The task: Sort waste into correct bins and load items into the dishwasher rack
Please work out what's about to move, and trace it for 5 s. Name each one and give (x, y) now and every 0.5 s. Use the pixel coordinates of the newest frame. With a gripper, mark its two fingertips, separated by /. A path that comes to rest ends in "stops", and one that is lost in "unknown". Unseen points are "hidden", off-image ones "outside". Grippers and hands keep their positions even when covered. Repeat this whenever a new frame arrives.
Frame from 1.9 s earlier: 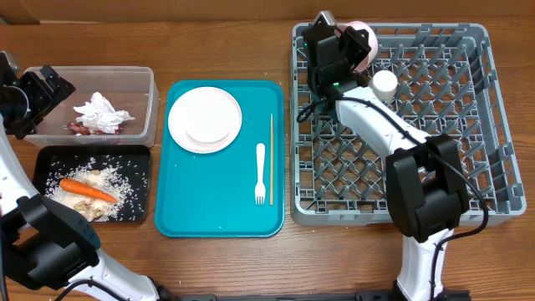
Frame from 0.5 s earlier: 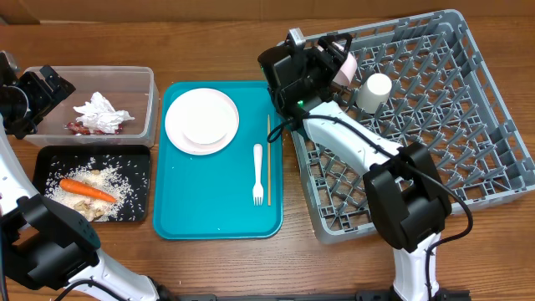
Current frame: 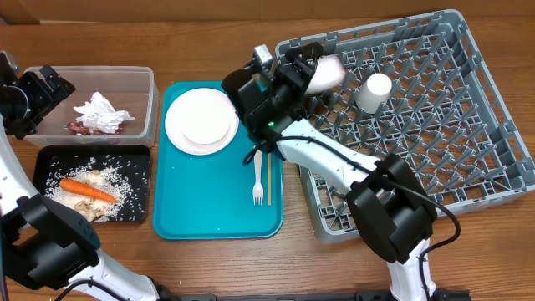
pink bowl: (324, 75) (321, 94) hidden (319, 94) stops
robot's right gripper: (311, 75)/(321, 49) (315, 71)/(326, 49) (369, 23)/(404, 16) (460, 2)/(503, 9) (445, 4)/(489, 4) outside (410, 14)/(475, 7) (341, 90)/(373, 87) (293, 134)/(319, 128) (284, 133)/(306, 126) (286, 125)/(302, 120)

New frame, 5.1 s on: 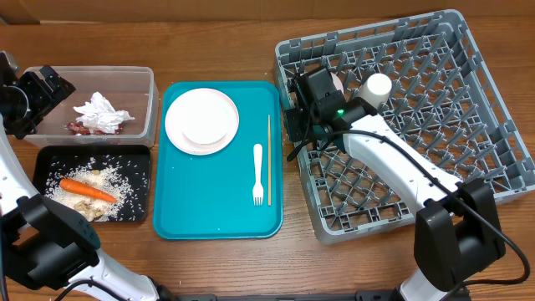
pink bowl: (319, 94) (320, 92) (321, 89) (325, 79) (329, 73) stops
grey dishwasher rack: (400, 125) (400, 125) (400, 124) (404, 120) (406, 117) stops
white cup: (374, 93) (374, 93) (375, 92) (379, 86) (383, 82) stops
robot's right gripper: (286, 125)/(302, 120) (286, 125)/(299, 121) (293, 111)/(295, 110) (297, 96)/(299, 96) (301, 89)/(303, 89) (301, 87)/(303, 86) (293, 83)/(319, 82) (291, 92)/(317, 89) (241, 125)/(262, 117) (226, 119)/(243, 112) (225, 123)/(241, 116)

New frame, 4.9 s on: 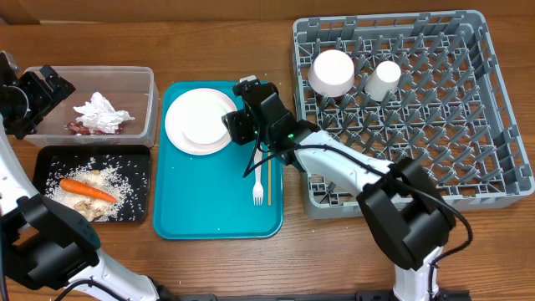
robot's right gripper: (224, 121)/(240, 114) (221, 111)/(235, 105) (206, 117)/(221, 110) (210, 119)/(225, 111) (216, 124)/(232, 116) (220, 121)/(230, 115) (225, 118)/(227, 117) (232, 118)/(233, 117) (231, 105)/(238, 102) (226, 116)/(232, 114) (224, 129)/(234, 128)

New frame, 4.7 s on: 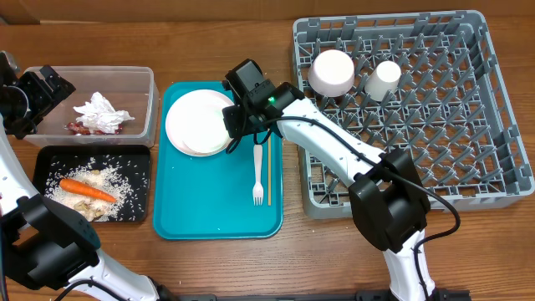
white bowl: (205, 127) (205, 127) (205, 127) (206, 127) (206, 130) (206, 133) (226, 114) (309, 85) (388, 87) (460, 98) (448, 113)
robot's right gripper: (230, 126)/(236, 124) (219, 134)/(229, 132) (226, 131)/(235, 130) (227, 137)/(236, 136) (230, 136)/(231, 136) (233, 130)/(233, 130) (253, 114)/(253, 114) (338, 87)/(338, 87) (489, 102)/(489, 102) (490, 118)/(490, 118) (460, 125)/(460, 125)

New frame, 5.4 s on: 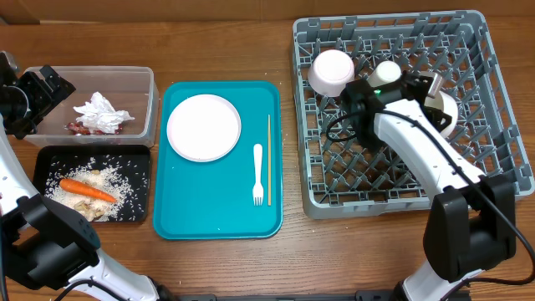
white bowl: (440, 115) (436, 120) (435, 121) (420, 124) (408, 131) (403, 138) (402, 140) (402, 140) (401, 140) (390, 142) (390, 142)
robot's right gripper: (450, 121)/(450, 121) (447, 127)/(447, 127) (444, 130)/(444, 130) (429, 131)/(429, 131) (408, 139)/(412, 139) (392, 146)/(412, 147) (360, 138)/(389, 138) (379, 117)/(404, 123) (415, 117)/(424, 120) (403, 130)/(409, 133) (324, 137)/(327, 137)

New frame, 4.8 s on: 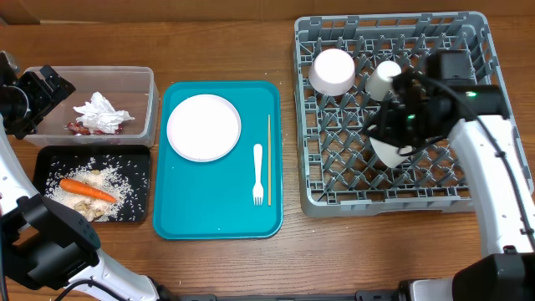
white plastic fork: (258, 175) (258, 175) (258, 175) (258, 175) (258, 175) (258, 175) (257, 175) (256, 175) (254, 169) (284, 145) (331, 130)
robot's right gripper: (362, 132)/(366, 133) (285, 152)/(288, 152) (257, 165)/(261, 165) (258, 166)/(265, 164) (253, 169)/(264, 167) (253, 173)/(264, 170) (257, 174)/(263, 172) (258, 173)/(261, 172) (256, 166)/(259, 166) (292, 136)/(295, 136) (338, 123)/(341, 123)

